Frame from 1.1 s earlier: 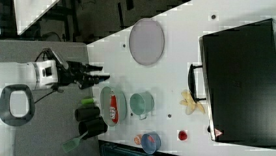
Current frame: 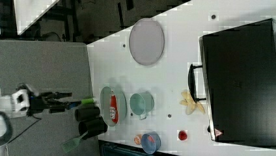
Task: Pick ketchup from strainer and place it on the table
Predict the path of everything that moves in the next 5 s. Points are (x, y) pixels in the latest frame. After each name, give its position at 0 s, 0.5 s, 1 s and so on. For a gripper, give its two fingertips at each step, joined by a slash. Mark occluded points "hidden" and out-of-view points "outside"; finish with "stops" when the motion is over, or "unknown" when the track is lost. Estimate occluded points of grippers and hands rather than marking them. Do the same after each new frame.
red ketchup bottle: (114, 108) (114, 108) (114, 108) (114, 108) (115, 108) (114, 108) (105, 107) (90, 105) (80, 102) (99, 90) (118, 79)
black robot gripper: (81, 103)/(72, 94) (84, 108)/(77, 104) (92, 111)/(87, 110) (110, 107)/(106, 107) (118, 107)/(115, 107) (118, 108)/(115, 108) (109, 108)/(106, 107) (95, 106)/(91, 105) (86, 103)/(82, 102) (105, 92)/(102, 91) (125, 81)/(121, 80)

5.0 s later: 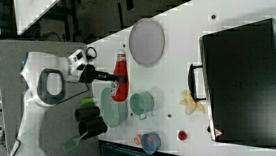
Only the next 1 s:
red ketchup bottle: (120, 78) (137, 81) (154, 85)
black robot gripper: (127, 80)/(123, 79) (142, 85)/(138, 84) (157, 91)/(154, 89)

